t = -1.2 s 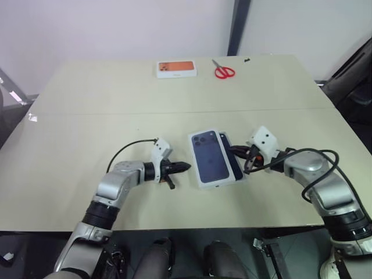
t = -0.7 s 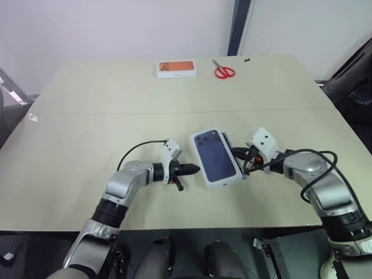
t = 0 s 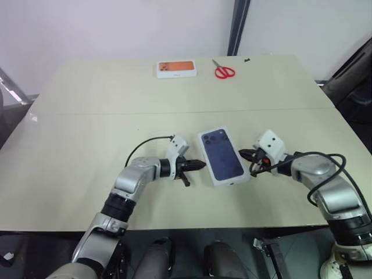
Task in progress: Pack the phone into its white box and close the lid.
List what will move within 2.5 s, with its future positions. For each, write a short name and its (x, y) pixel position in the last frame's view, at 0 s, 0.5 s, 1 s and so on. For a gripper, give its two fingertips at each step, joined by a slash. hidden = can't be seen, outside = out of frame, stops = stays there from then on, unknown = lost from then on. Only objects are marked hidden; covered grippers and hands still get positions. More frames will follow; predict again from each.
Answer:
left gripper: (206, 163)/(206, 164) (208, 160)/(208, 161) (208, 152)/(208, 154) (209, 140)/(209, 142) (200, 142)/(202, 146) (155, 138)/(166, 151)
right gripper: (238, 151)/(238, 152) (241, 151)/(241, 152) (242, 146)/(242, 147) (237, 144)/(237, 145) (229, 158)/(226, 163) (247, 143)/(235, 161)

